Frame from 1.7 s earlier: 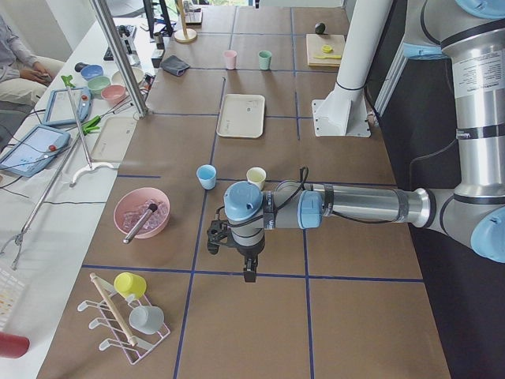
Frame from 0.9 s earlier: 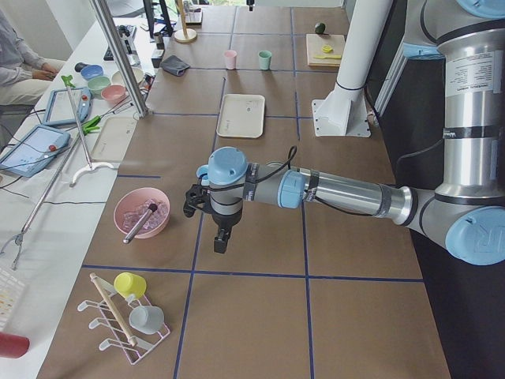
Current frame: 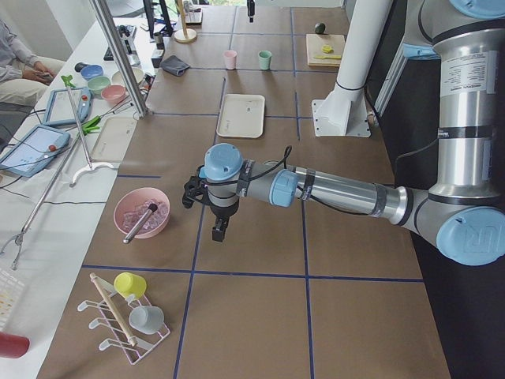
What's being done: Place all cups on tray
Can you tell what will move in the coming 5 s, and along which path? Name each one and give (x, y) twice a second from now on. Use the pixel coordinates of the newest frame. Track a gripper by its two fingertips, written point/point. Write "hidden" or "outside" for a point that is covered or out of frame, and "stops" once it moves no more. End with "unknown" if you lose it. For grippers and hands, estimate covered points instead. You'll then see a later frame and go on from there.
green cup: (265, 60) (265, 60) (265, 60) (265, 60) (265, 60) (265, 61) (261, 65) (257, 76) (254, 88) (255, 93) (256, 94)
robot's right gripper: (253, 26)/(252, 20) (257, 43)/(259, 36) (261, 49)/(262, 41) (263, 51)/(264, 43) (266, 56)/(266, 48) (267, 57)/(267, 55) (263, 60)/(264, 60) (254, 76)/(255, 76) (255, 87)/(256, 86) (259, 91)/(261, 90) (247, 81)/(252, 75)

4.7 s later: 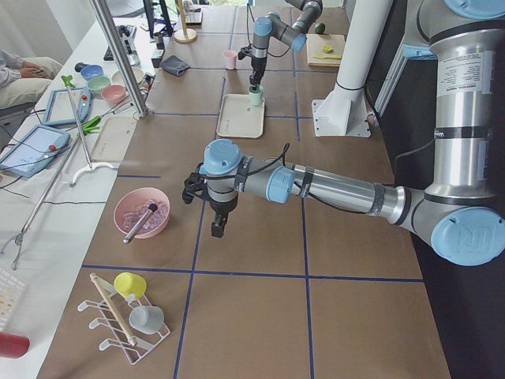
blue cup: (207, 177) (207, 177) (207, 177) (207, 177) (207, 177) (207, 177) (209, 166) (213, 146) (216, 127) (223, 124) (228, 122)
robot's left gripper: (220, 233)/(228, 208) (217, 228)/(224, 204) (215, 207)/(219, 185) (208, 190)/(210, 171) (201, 187)/(200, 170) (208, 190)/(207, 174) (208, 185)/(207, 180) (206, 163)/(206, 162) (220, 133)/(220, 132) (232, 126)/(231, 126) (235, 129)/(231, 121)
robot's right gripper: (256, 90)/(259, 86) (241, 71)/(247, 63) (241, 42)/(243, 35) (255, 18)/(252, 11) stops

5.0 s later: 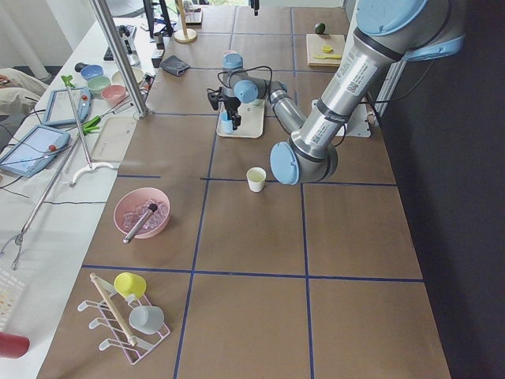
pink cup: (230, 59) (230, 59) (230, 59) (230, 59) (230, 59) (230, 60) (230, 65) (230, 74) (230, 83) hidden hidden
robot's left gripper: (235, 129)/(231, 121) (242, 135)/(239, 121) stops
robot's right gripper: (257, 15)/(254, 8) (246, 17)/(246, 10) (228, 34)/(231, 27) (228, 49)/(230, 42) (232, 54)/(234, 47) (234, 58)/(235, 52) (232, 58)/(232, 57) (230, 69)/(230, 68) (234, 82)/(234, 81) (239, 89)/(239, 89) (234, 89)/(238, 85)

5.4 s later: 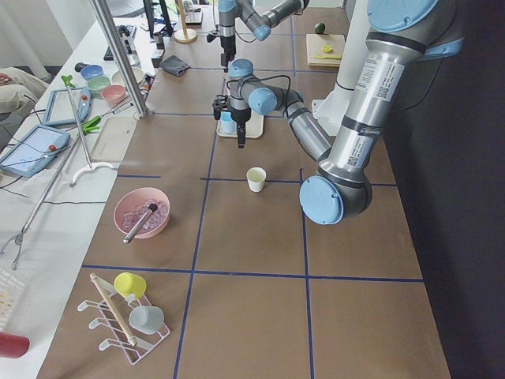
pale yellow cup: (256, 179) (256, 179) (256, 179) (256, 179) (256, 179) (256, 179) (251, 166) (246, 149) (249, 122) (252, 122) (253, 122)
robot's left gripper: (242, 148)/(241, 133) (247, 174)/(248, 157) (249, 185)/(247, 167) (252, 188)/(250, 171) (256, 193)/(255, 176) (256, 192)/(254, 177) (255, 180)/(255, 179) (249, 155)/(249, 154) (253, 127)/(253, 126) (257, 126)/(257, 125) (257, 128)/(251, 116)
robot's right gripper: (228, 73)/(234, 65) (234, 48)/(236, 41) (236, 43)/(238, 36) stops

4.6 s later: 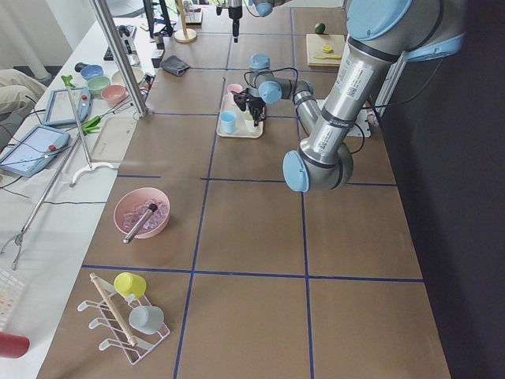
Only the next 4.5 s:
robot's left gripper: (258, 126)/(256, 124) (256, 129)/(251, 116) (241, 158)/(243, 142) (217, 216)/(227, 194) (223, 269)/(230, 243) (237, 281)/(242, 253) (244, 280)/(248, 252) (243, 275)/(248, 248) stops
robot's right gripper: (238, 43)/(239, 36) (238, 42)/(239, 36) (240, 30)/(239, 23) (247, 7)/(244, 0) (257, 2)/outside stops

